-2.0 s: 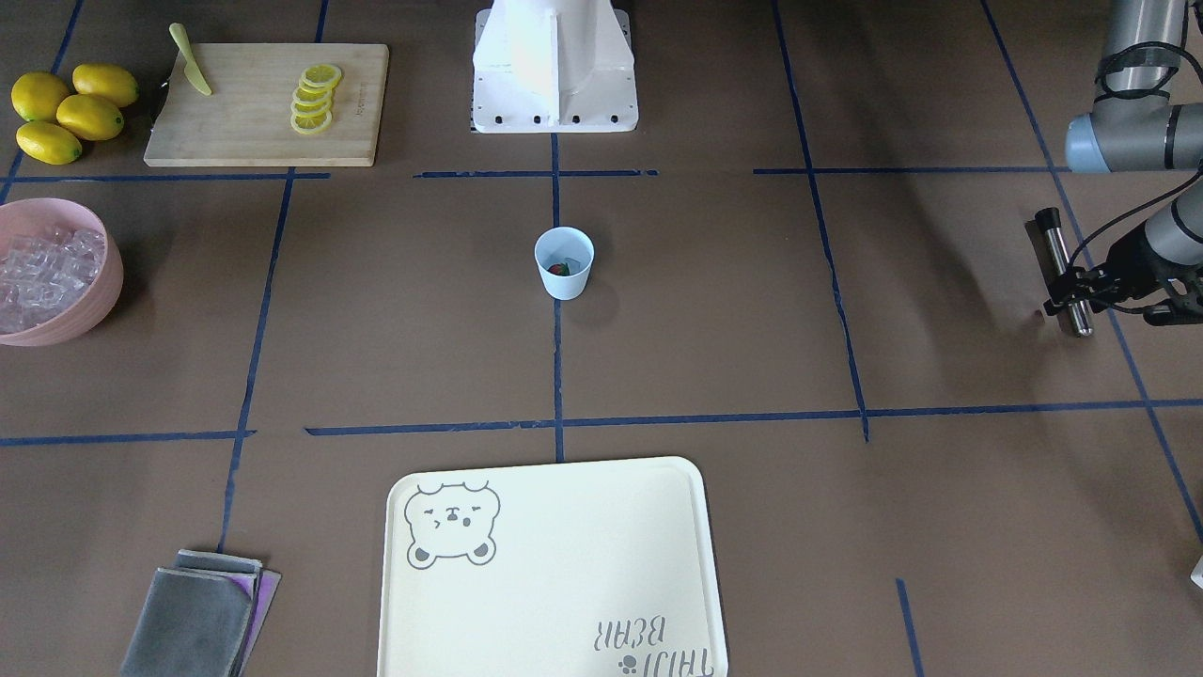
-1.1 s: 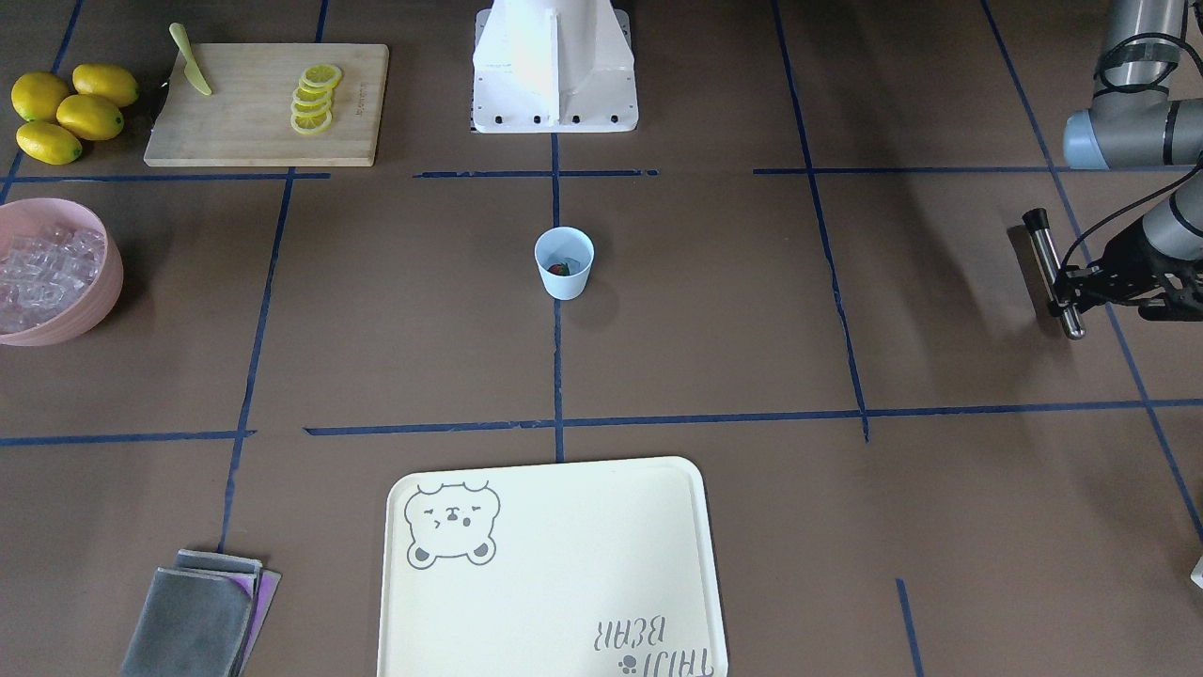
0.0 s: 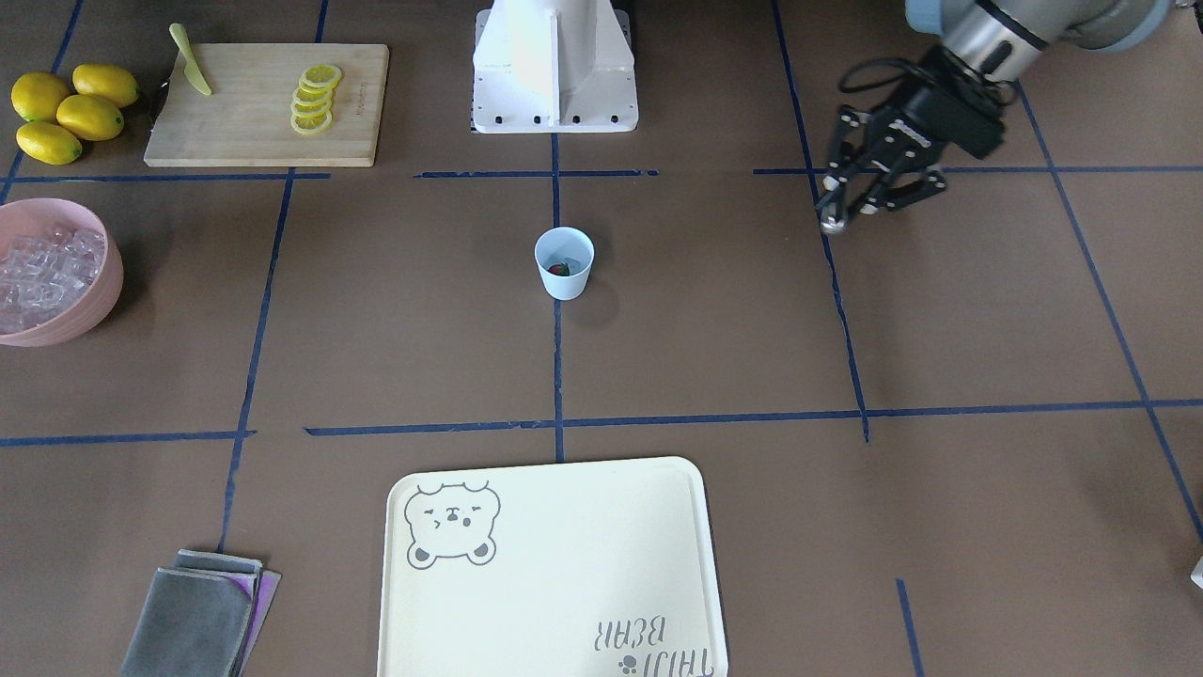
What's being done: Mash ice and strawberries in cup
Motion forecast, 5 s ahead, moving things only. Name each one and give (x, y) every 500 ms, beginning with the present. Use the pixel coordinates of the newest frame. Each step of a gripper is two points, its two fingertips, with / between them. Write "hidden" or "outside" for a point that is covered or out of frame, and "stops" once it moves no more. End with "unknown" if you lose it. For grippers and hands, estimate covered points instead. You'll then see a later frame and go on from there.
steel muddler with black tip: (833, 211) (741, 210) (648, 209) (556, 209) (547, 221) (545, 231) (544, 239) (544, 237) (545, 232) (593, 239) (743, 270)
robot's left gripper: (839, 227)/(819, 214) (630, 195)/(611, 176) (564, 222)/(545, 205) (537, 209)/(518, 192) (531, 220)/(513, 204) (527, 238)/(510, 223) (527, 246)/(510, 231) (525, 244)/(509, 229) (516, 231)/(499, 216) (554, 229)/(531, 215) (696, 284)/(670, 275)

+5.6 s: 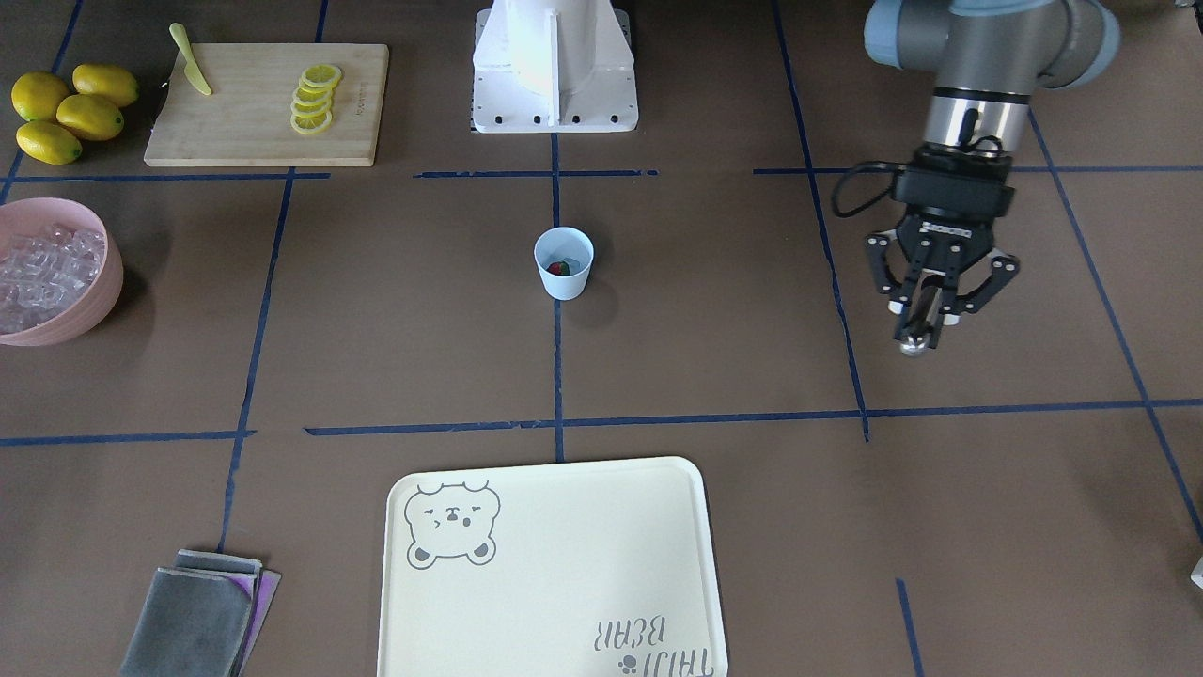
steel muddler with black tip: (923, 307) (982, 280) (1040, 253) (1052, 248) (1050, 251) (1047, 254) (1054, 259) stops
robot's left gripper: (928, 349)/(899, 342) (1083, 311)/(1056, 309) (1083, 278)/(1061, 282) (1071, 304)/(1052, 306) (1057, 294)/(1039, 295) (1061, 292)/(1043, 293) (1072, 299)/(1053, 300) (1075, 301)/(1054, 301) (1103, 297)/(1045, 298) (1179, 283)/(1116, 281) outside

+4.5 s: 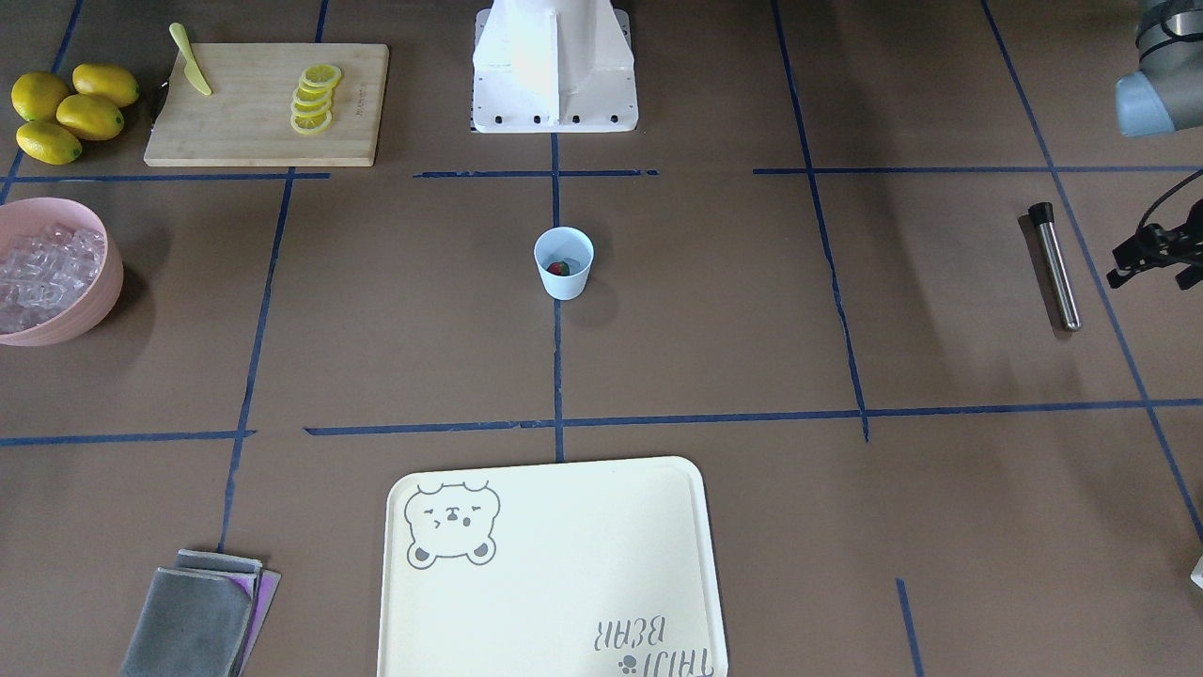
robot's left gripper: (1174, 285)/(1111, 283) outside outside outside stops

